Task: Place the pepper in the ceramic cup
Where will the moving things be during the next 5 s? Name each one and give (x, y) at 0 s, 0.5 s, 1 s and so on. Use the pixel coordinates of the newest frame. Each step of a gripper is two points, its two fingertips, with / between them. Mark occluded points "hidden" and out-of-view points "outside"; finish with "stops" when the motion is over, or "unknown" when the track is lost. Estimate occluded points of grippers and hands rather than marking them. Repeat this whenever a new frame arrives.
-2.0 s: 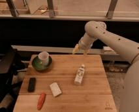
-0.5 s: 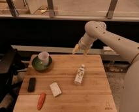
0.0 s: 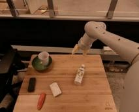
robot's right gripper: (73, 54)/(84, 56) (67, 56)/(78, 58) (53, 62)/(64, 62) (44, 69)/(56, 67) (44, 70)/(56, 67) (38, 79)/(50, 74) (33, 85)/(45, 81) (32, 93)/(44, 89) (32, 93)/(44, 89) (35, 94)/(47, 90) (37, 97)/(49, 94)

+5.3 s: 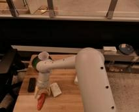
red pepper: (41, 101) (38, 99) (34, 96) (35, 89) (40, 79) (42, 74) (45, 67) (49, 55) (48, 49) (45, 48) (44, 51)
robot's right gripper: (35, 99)/(47, 96) (38, 97)/(42, 96) (35, 92)/(36, 92) (36, 82)/(36, 82) (42, 69)/(43, 68) (42, 69)/(43, 69) (48, 61)/(49, 61) (52, 49)/(53, 49) (49, 42)/(50, 42) (42, 43)/(49, 41) (39, 44)/(50, 41)

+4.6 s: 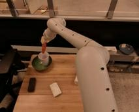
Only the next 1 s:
red pepper: (44, 47) (44, 53) (45, 58)

